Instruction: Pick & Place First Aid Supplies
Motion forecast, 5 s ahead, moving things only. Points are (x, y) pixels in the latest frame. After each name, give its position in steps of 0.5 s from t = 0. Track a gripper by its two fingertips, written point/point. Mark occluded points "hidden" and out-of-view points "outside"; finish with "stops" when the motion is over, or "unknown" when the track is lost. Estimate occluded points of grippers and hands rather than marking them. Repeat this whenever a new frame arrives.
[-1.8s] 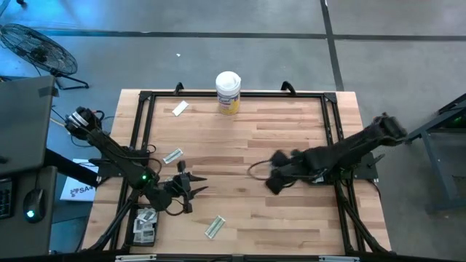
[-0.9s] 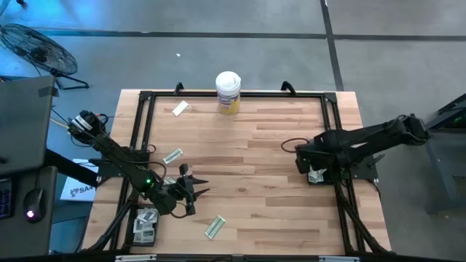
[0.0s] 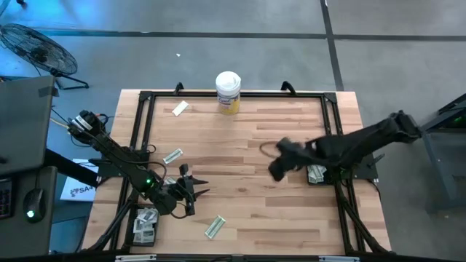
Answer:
green-printed bandage packet: (215, 227) (215, 227) (215, 227) (218, 226) (226, 222) (234, 216) (242, 211) stops
robot's right gripper: (273, 163)/(273, 163) (229, 206)/(229, 206) (218, 224)/(218, 224) (221, 218)/(221, 218) (245, 208)/(245, 208) (256, 200)/(256, 198) (248, 208)/(248, 201) (251, 205)/(251, 201) (249, 204)/(249, 202) stops

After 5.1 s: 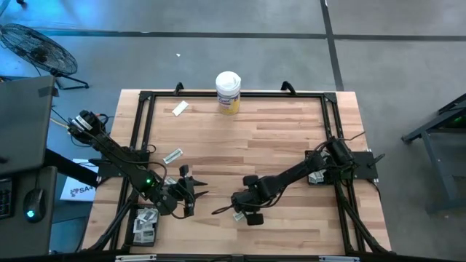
green-printed bandage packet: (245, 212) (245, 212) (248, 212) (250, 212) hidden hidden (315, 173) stops
robot's left gripper: (208, 185)/(209, 191) (208, 185)/(209, 191) (208, 185)/(208, 191) (208, 185)/(208, 191) (207, 185)/(208, 191) (207, 185)/(208, 191) (207, 185)/(208, 191) (207, 185)/(208, 191) (207, 185)/(208, 191) (207, 179)/(208, 185) (203, 169)/(206, 174)
robot's right gripper: (247, 206)/(247, 203) (248, 206)/(248, 202) (252, 205)/(251, 201) (254, 202)/(254, 201) (274, 184)/(274, 184) (306, 159)/(306, 159) (325, 156)/(325, 156) (321, 156)/(321, 156) (319, 155)/(321, 150) (302, 147)/(306, 143) (249, 155)/(251, 151)

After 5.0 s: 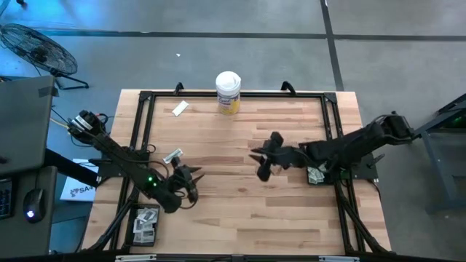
robot's left gripper: (203, 169)/(206, 174) (185, 184)/(187, 190) (179, 184)/(181, 189) (194, 192)/(195, 198) (213, 187)/(214, 192) (218, 181)/(219, 187) (199, 173)/(201, 179) (195, 174)/(197, 179) stops
robot's right gripper: (249, 155)/(251, 151) (252, 171)/(254, 167) (251, 166)/(253, 162) (239, 176)/(239, 172) (219, 185)/(219, 180) (218, 188)/(218, 184) (212, 180)/(213, 176) (209, 174)/(210, 170) (214, 173)/(214, 171) (217, 169)/(217, 169) (257, 162)/(257, 162)

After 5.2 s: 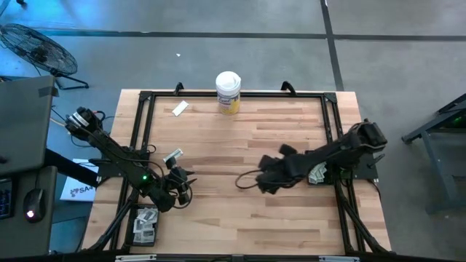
green-printed bandage packet: (173, 156) (173, 156) (173, 156) (173, 156) (173, 156) (173, 156) (183, 159) (188, 161) (192, 163) (203, 165) (220, 168)
robot's left gripper: (195, 173)/(197, 179) (195, 173)/(197, 179) (195, 173)/(197, 178) (195, 168)/(198, 174) (180, 154)/(184, 157) (174, 151)/(178, 153) (187, 153)/(191, 156) (186, 157)/(190, 160) (192, 159)/(195, 162) (202, 162)/(205, 166) (222, 166)/(224, 171)
robot's right gripper: (271, 164)/(271, 164) (309, 154)/(309, 154) (311, 160)/(311, 160) (294, 157)/(298, 153) (264, 158)/(266, 155) (265, 158)/(266, 155) (264, 158)/(265, 155) (256, 167)/(257, 164) (254, 168)/(255, 165) (253, 173)/(253, 170) (251, 176)/(252, 173)

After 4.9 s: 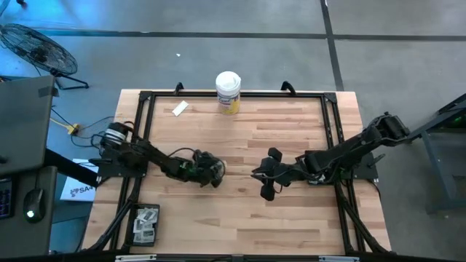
green-printed bandage packet: (216, 166) (230, 176) (227, 181) (227, 182) (227, 182) hidden hidden hidden hidden hidden hidden
robot's left gripper: (216, 163)/(219, 167) (235, 175)/(236, 180) (216, 172)/(218, 177) (200, 171)/(202, 177) stops
robot's right gripper: (251, 176)/(252, 173) (251, 178)/(252, 174) (241, 184)/(241, 181) (218, 184)/(219, 177) (212, 185)/(215, 179) (216, 183)/(219, 178) (219, 178)/(220, 176) (219, 178)/(219, 178) (240, 165)/(240, 165) (282, 159)/(282, 159) (313, 157)/(313, 157)

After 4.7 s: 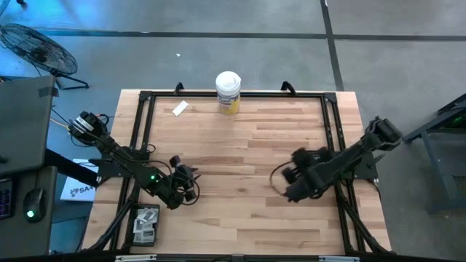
white bandage packet: (180, 108) (180, 108) (180, 108) (180, 108) (180, 108) (180, 108) hidden hidden (187, 113) (203, 130) (222, 162)
robot's left gripper: (199, 170)/(201, 175) (199, 169)/(201, 174) (199, 170)/(202, 175) (199, 170)/(202, 175) (199, 165)/(203, 170) (192, 135)/(197, 138) (179, 112)/(184, 113) (175, 110)/(178, 110) (179, 112)/(179, 112) (200, 133)/(200, 133) (216, 161)/(216, 161)
robot's right gripper: (299, 156)/(299, 156) (311, 157)/(311, 157) (310, 157)/(310, 157) (313, 155)/(316, 154) (267, 150)/(270, 148) (252, 164)/(253, 161) (254, 168)/(254, 166) (254, 167)/(254, 166) (254, 168)/(254, 167) (254, 167)/(254, 167) (251, 173)/(252, 172)

